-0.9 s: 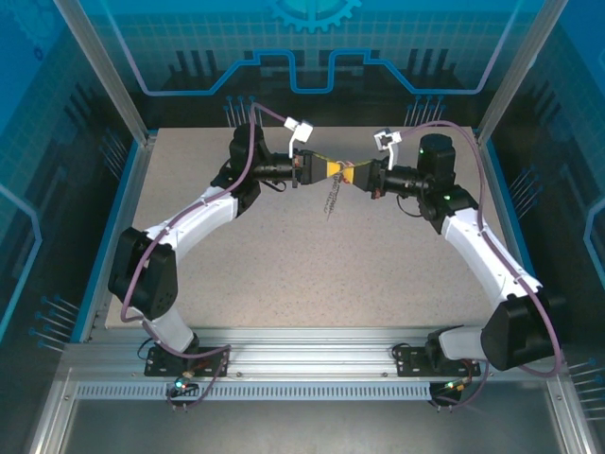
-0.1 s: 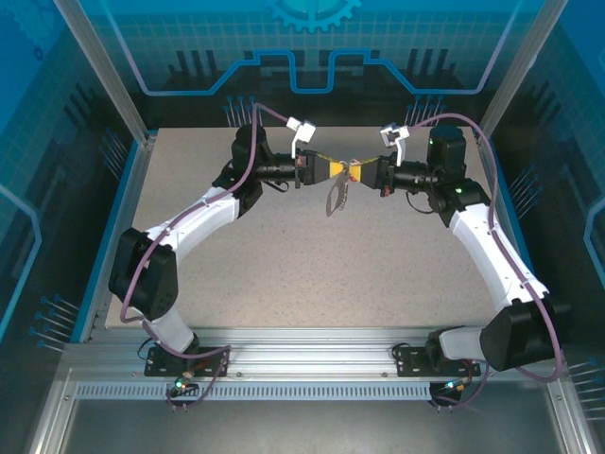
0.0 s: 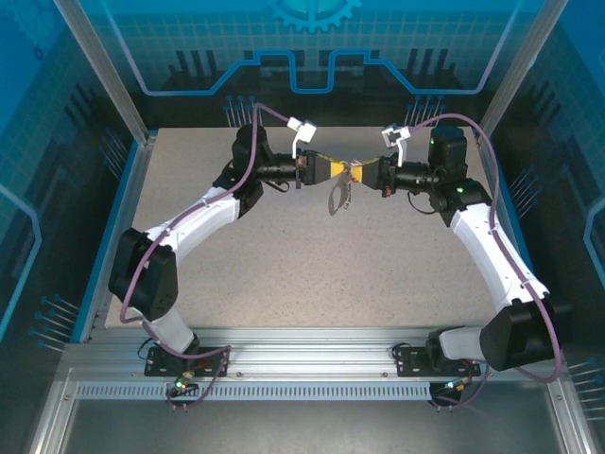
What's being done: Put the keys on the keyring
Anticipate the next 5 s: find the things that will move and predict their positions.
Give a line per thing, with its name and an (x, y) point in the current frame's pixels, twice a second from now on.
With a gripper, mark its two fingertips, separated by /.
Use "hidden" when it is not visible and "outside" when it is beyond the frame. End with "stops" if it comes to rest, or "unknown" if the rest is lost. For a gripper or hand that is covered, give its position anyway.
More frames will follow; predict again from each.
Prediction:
metal keyring holder plate: (339, 191) (351, 184) (339, 186) (346, 188) (353, 189) (344, 191) (339, 191) stops
key with red tag: (353, 169) (358, 167) (351, 165) (339, 174) (327, 184) (318, 194) (305, 194) stops
robot's left gripper: (342, 167)/(342, 167) (339, 164)/(342, 169) (329, 158)/(333, 162) (314, 157)/(320, 160) (312, 157)/(318, 161) (312, 157)/(318, 160) (310, 158)/(317, 161) (285, 161)/(303, 165) (248, 192)/(276, 197) (209, 203)/(243, 205) (186, 206)/(219, 203)
robot's right gripper: (354, 170)/(354, 170) (357, 166)/(358, 165) (351, 159)/(352, 159) (354, 149)/(354, 149) (328, 179)/(328, 179) (317, 191)/(318, 192) (307, 204)/(318, 208) (340, 190)/(355, 194) (393, 189)/(418, 199) (420, 200)/(449, 215) (410, 200)/(445, 204)

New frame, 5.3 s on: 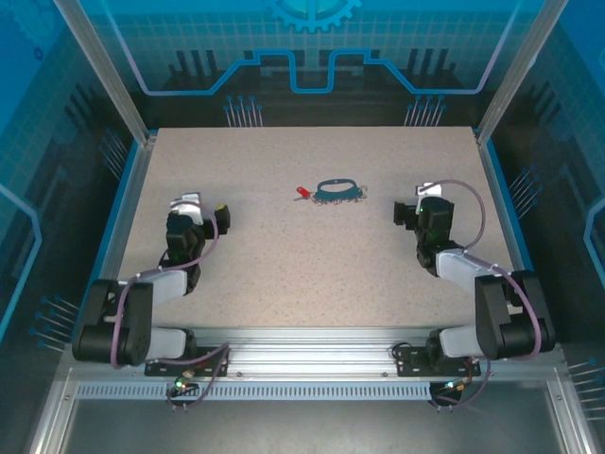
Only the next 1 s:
robot's right gripper: (404, 203)/(438, 204) (392, 211)/(424, 208) (392, 210)/(424, 206)

